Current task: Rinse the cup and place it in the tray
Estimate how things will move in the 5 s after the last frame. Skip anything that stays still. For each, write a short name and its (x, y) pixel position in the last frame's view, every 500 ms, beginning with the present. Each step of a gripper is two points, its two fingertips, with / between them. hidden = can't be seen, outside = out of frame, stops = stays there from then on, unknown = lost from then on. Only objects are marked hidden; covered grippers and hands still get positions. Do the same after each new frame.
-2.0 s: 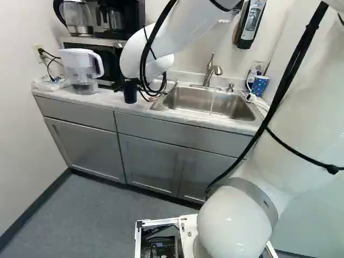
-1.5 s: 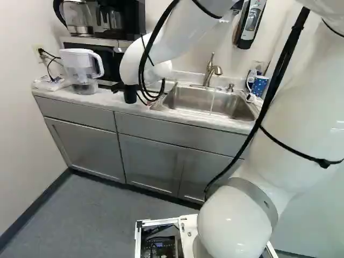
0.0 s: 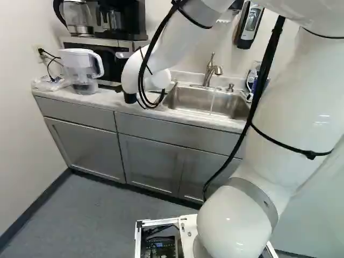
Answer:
dark cup: (130, 92) (129, 91) (135, 83) (143, 76) (151, 74) (160, 73) (168, 73) (176, 73) (184, 78) (191, 84) (197, 91)
robot gripper: (119, 89)/(139, 89) (121, 88)/(136, 88) (129, 80)/(143, 80) (136, 72)/(151, 73) (144, 69)/(159, 70) (153, 68)/(167, 69) (161, 68)/(175, 69) (169, 69)/(183, 70) (177, 74)/(191, 75) (185, 79)/(199, 81) (190, 85)/(205, 87)

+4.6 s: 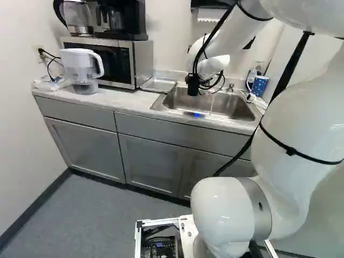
dark cup: (193, 85) (199, 93) (203, 96) (205, 99) (207, 100) (210, 100) stops
robot gripper: (187, 81)/(201, 82) (192, 87)/(206, 89) (196, 91)/(210, 92) (198, 94)/(212, 96) (201, 95)/(215, 97) (203, 94)/(217, 97) stops

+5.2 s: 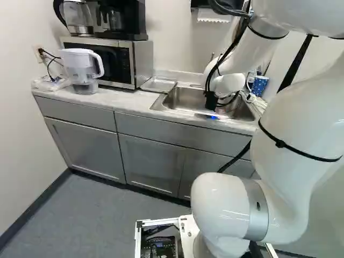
dark cup: (212, 100) (212, 100) (212, 100) (212, 100) (212, 100) (212, 100) (212, 100) (211, 100) (207, 98) (200, 92) (196, 87)
robot gripper: (205, 94)/(219, 96) (205, 94)/(219, 96) (205, 94)/(219, 96) (205, 94)/(219, 96) (205, 94)/(219, 96) (205, 94)/(219, 96) (205, 94)/(219, 96) (204, 94)/(219, 96) (200, 92)/(215, 94) (193, 87)/(208, 89) (189, 82)/(204, 84)

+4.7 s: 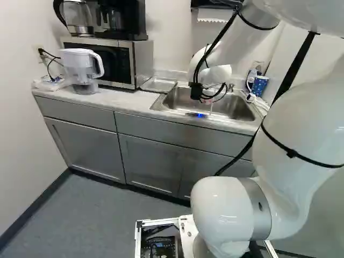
dark cup: (197, 90) (196, 84) (196, 79) (195, 74) (195, 69) (196, 67) (195, 66) (194, 66) (193, 65) stops
robot gripper: (190, 85)/(204, 87) (189, 80)/(204, 81) (189, 74)/(203, 75) (189, 69)/(203, 70) (189, 64)/(203, 66) (190, 61)/(204, 64) (190, 60)/(204, 65) (191, 58)/(202, 67) (192, 57)/(201, 69) (193, 56)/(200, 69) (195, 55)/(198, 69)

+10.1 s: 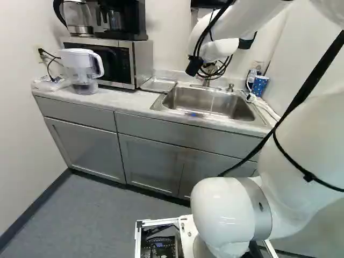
dark cup: (195, 66) (196, 66) (196, 67) (193, 66) (184, 64) (175, 63) (170, 63) (167, 64) (167, 67) (166, 71) (164, 75)
robot gripper: (190, 59)/(203, 66) (190, 60)/(204, 64) (189, 61)/(204, 63) (186, 60)/(200, 62) (177, 59)/(192, 61) (168, 58)/(183, 59) (163, 57)/(177, 59) (160, 59)/(174, 60) (160, 63)/(174, 64) (159, 67)/(173, 68) (158, 71)/(171, 72)

